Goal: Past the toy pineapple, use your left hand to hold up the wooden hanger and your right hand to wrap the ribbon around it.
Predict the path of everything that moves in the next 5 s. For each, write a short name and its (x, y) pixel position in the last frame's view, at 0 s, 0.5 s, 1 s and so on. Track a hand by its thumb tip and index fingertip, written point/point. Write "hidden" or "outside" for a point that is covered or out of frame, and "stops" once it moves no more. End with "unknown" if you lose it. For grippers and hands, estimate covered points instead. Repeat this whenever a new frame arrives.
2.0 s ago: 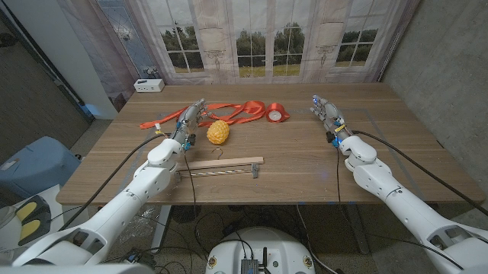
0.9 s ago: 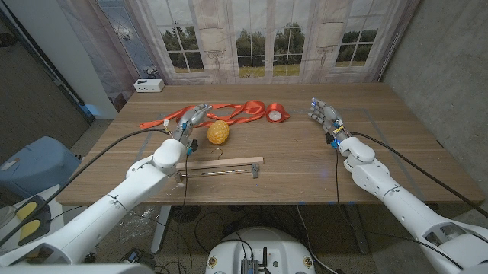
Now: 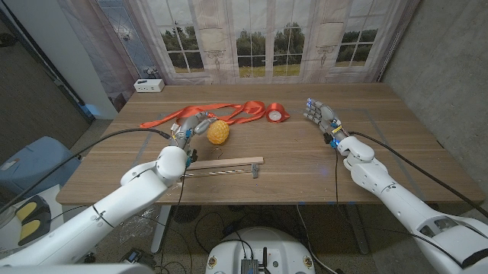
left robot hand: (216, 119)/(207, 114) (217, 126)/(207, 119) (217, 135)/(207, 126) (214, 141)/(205, 132) (211, 147)/(203, 138) (208, 153)/(201, 144) (205, 158)/(198, 147) (201, 161)/(195, 151) (197, 165)/(191, 155) (195, 167)/(189, 158) (195, 163)/(190, 155)

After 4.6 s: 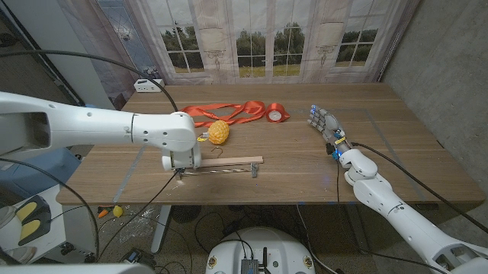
wooden clip hanger: (219, 164) (218, 155) (216, 147) (216, 140) (219, 139) (224, 136) (229, 121) (224, 115) (217, 107) (211, 102) (210, 99)
yellow toy pineapple: (218, 132) (218, 130) (217, 127) (217, 124) (217, 122) (221, 120) (225, 109) (197, 113) (204, 114) stops
left robot hand: (194, 167)/(189, 158) (196, 162)/(190, 154) (197, 157)/(190, 150) (198, 153)/(191, 145) (201, 151)/(193, 143) (206, 148)/(198, 141) (208, 138)/(202, 129) (204, 132)/(198, 122) (197, 126)/(193, 114) (193, 122)/(190, 110) (191, 121)/(188, 109)
right robot hand: (313, 107)/(310, 113) (314, 107)/(312, 114) (315, 108)/(313, 115) (317, 108)/(314, 116) (318, 109)/(316, 116) (319, 108)/(317, 116) (319, 107)/(317, 115) (312, 107)/(313, 113) (302, 105)/(304, 110) (292, 107)/(295, 107) (284, 110)/(287, 103)

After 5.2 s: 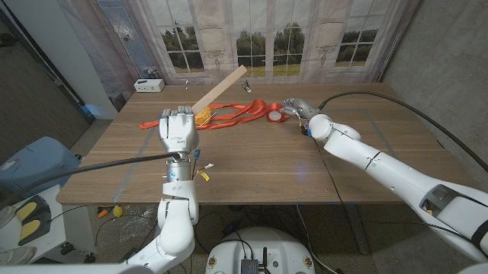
wooden clip hanger: (210, 98) (209, 98) (208, 97) (208, 97) (208, 97) (210, 97) (213, 96) (216, 95) (219, 97) (225, 100) (233, 104)
red ribbon roll: (275, 113) (275, 113) (275, 113) (276, 114) (275, 116) (275, 118) (279, 110) (288, 97) (297, 85) (295, 74) (290, 66)
left robot hand: (191, 120)/(188, 109) (190, 121)/(187, 110) (189, 121)/(186, 110) (189, 120)/(186, 109) (189, 120)/(186, 108) (191, 119)/(188, 107) (194, 118)/(190, 107) (196, 118)/(192, 107) (198, 119)/(195, 108) (204, 122)/(201, 111) (210, 123)/(208, 113)
right robot hand: (281, 110)/(284, 102) (274, 109)/(278, 98) (271, 112)/(275, 102) (271, 116)/(279, 106) (270, 118)/(280, 110) (270, 118)/(282, 112) (276, 109)/(286, 106) (288, 96)/(294, 95) (297, 83)/(302, 85) (294, 73)/(300, 74) (288, 65)/(297, 65)

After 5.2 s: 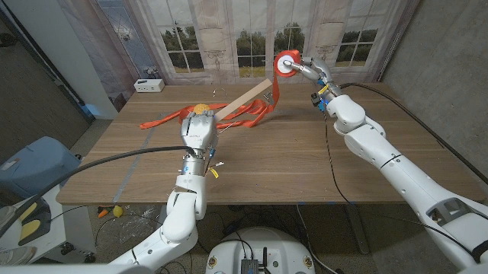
wooden clip hanger: (236, 105) (240, 107) (241, 109) (239, 102) (246, 88) (254, 78) (264, 66) (275, 54) (286, 41) (288, 44) (286, 54)
red ribbon roll: (287, 63) (282, 58) (274, 53) (277, 59) (294, 76) (312, 94) (313, 103) (310, 109) (308, 116) (305, 112) (304, 106)
left robot hand: (213, 124)/(210, 113) (217, 125)/(215, 113) (219, 126)/(218, 114) (218, 118)/(217, 107) (225, 101)/(224, 91) (234, 88)/(234, 77) (241, 76)/(242, 64) (249, 64)/(250, 52) (257, 52)/(258, 39) (256, 55)/(258, 40) (252, 66)/(255, 52)
right robot hand: (285, 62)/(296, 61) (278, 57)/(291, 53) (270, 52)/(284, 45) (273, 59)/(287, 49) (292, 77)/(303, 69) (311, 95)/(321, 90) (312, 103)/(321, 100) (310, 109)/(318, 107) (308, 115)/(316, 115) (304, 111)/(313, 112) (303, 105)/(312, 106)

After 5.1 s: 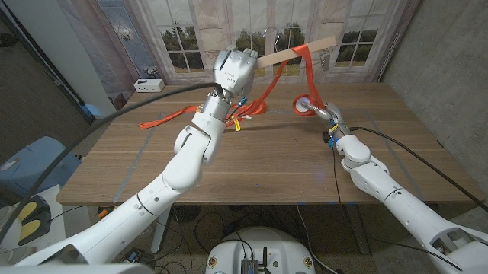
wooden clip hanger: (285, 56) (282, 68) (277, 76) (272, 81) (269, 82) (266, 80) (263, 82) (263, 87) (264, 91) (264, 88) (264, 81)
red ribbon roll: (304, 105) (306, 94) (298, 80) (285, 67) (275, 57) (270, 48) (277, 38) (282, 28) (280, 15) (280, 8) (289, 13)
left robot hand: (252, 68)/(254, 55) (249, 79)/(252, 65) (244, 89)/(247, 74) (239, 94)/(243, 79) (236, 96)/(240, 81) (234, 96)/(238, 82) (231, 97)/(235, 83) (233, 99)/(236, 85) (236, 100)/(239, 88) (239, 97)/(241, 85) (240, 88)/(243, 77)
right robot hand: (303, 104)/(312, 105) (303, 93)/(313, 94) (294, 79)/(305, 78) (281, 66)/(293, 63) (270, 56)/(284, 52) (265, 47)/(279, 42) (272, 37)/(287, 34) (278, 27)/(292, 24) (275, 13)/(290, 10) (276, 4)/(290, 2) (285, 11)/(300, 5)

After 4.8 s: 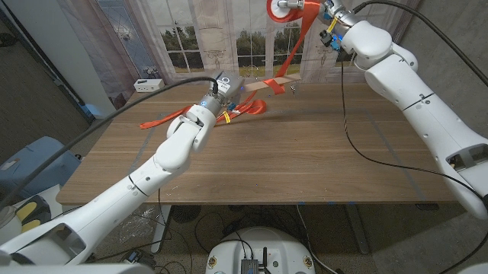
wooden clip hanger: (262, 85) (266, 74) (271, 62) (276, 58) (278, 56) (280, 50) (283, 40) (285, 37) (286, 39) (282, 48) (276, 54)
red ribbon roll: (283, 7) (298, 22) (314, 43) (329, 56) (338, 59) (341, 72) (332, 93) (321, 104) (315, 104) (308, 93) (295, 80)
yellow toy pineapple: (207, 114) (209, 114) (214, 116) (221, 116) (223, 116) (225, 116) (228, 116) (231, 116) stops
left robot hand: (239, 93)/(241, 81) (243, 81)/(246, 70) (249, 69)/(252, 58) (252, 66)/(255, 54) (253, 65)/(257, 52) (254, 60)/(258, 47) (254, 53)/(257, 38) (254, 52)/(256, 36) (253, 54)/(257, 37) (248, 64)/(251, 47) (240, 74)/(244, 57)
right robot hand: (278, 3)/(294, 1) (294, 22)/(309, 11) (311, 43)/(326, 35) (326, 54)/(339, 50) (333, 58)/(349, 56) (333, 71)/(349, 70) (325, 94)/(339, 91) (314, 103)/(328, 101) (308, 103)/(322, 100) (302, 93)/(316, 89) (289, 80)/(303, 76)

